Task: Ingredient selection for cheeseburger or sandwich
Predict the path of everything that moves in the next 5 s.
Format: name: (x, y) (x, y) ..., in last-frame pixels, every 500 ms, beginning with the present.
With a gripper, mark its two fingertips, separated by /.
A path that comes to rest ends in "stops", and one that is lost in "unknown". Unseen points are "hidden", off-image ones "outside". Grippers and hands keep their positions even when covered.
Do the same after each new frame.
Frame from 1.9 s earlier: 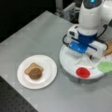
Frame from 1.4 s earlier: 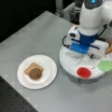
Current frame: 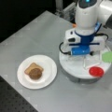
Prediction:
red tomato slice: (96, 72) (98, 71) (100, 70) (102, 69) (102, 68) (103, 68) stops
green lettuce leaf: (109, 57) (109, 55) (109, 53) (109, 52) (108, 51) stops
gripper: (75, 55)/(90, 55) (75, 56)/(90, 55) (76, 57)/(90, 54) (76, 58)/(90, 53) (76, 58)/(90, 53) (76, 58)/(90, 53) (77, 57)/(91, 52) (78, 56)/(92, 51) (78, 54)/(93, 50) (79, 50)/(95, 46) (78, 46)/(93, 42)

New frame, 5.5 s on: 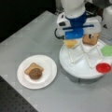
gripper: (74, 39)/(89, 38) (72, 34)/(87, 34) (68, 30)/(81, 30) (63, 26)/(75, 26) (55, 25)/(65, 24) (53, 29)/(62, 26) (55, 32)/(63, 29) (57, 34)/(64, 30) (61, 36)/(66, 31) (63, 37)/(68, 32) (65, 38)/(70, 34)

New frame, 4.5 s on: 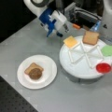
gripper: (63, 37)/(68, 32) (65, 38)/(70, 34) (65, 40)/(70, 35) (66, 42)/(71, 37) (66, 42)/(72, 38) (67, 43)/(72, 38) (68, 43)/(73, 38) (67, 42)/(72, 37) (66, 41)/(71, 37) (67, 41)/(72, 36) (68, 41)/(72, 36)

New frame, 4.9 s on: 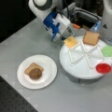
yellow cheese slice: (71, 42) (71, 42) (71, 42) (71, 42) (71, 41) (71, 40) (71, 38) (71, 37) (68, 33) (63, 37) (57, 43)
gripper: (68, 41)/(72, 36) (68, 41)/(73, 36) (68, 41)/(73, 36) (69, 40)/(72, 37) (70, 39)/(70, 39) (70, 39)/(70, 39) (69, 37)/(70, 37) (69, 34)/(70, 34) (67, 31)/(67, 31) (62, 35)/(63, 35) (56, 40)/(56, 40)

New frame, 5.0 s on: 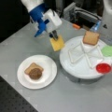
yellow cheese slice: (57, 43) (43, 45) (35, 50) (33, 56) (32, 60) (33, 64) (34, 67) (33, 68) (33, 68) (33, 68) (34, 71)
gripper: (56, 40)/(56, 40) (41, 40)/(41, 40) (30, 48)/(30, 48) (31, 54)/(31, 54) (31, 58)/(32, 58) (31, 61)/(32, 61) (32, 64)/(33, 64) (32, 66)/(32, 66) (32, 65)/(32, 65) (32, 65)/(32, 65) (31, 65)/(33, 65)

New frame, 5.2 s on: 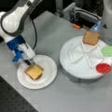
gripper: (31, 65)/(34, 65) (29, 65)/(35, 65) (28, 59)/(33, 59) (30, 53)/(37, 54) (43, 48)/(51, 50) (57, 40)/(67, 44) (69, 37)/(81, 43) (75, 44)/(87, 51) (75, 45)/(87, 52) (77, 46)/(88, 54) (79, 47)/(90, 56)

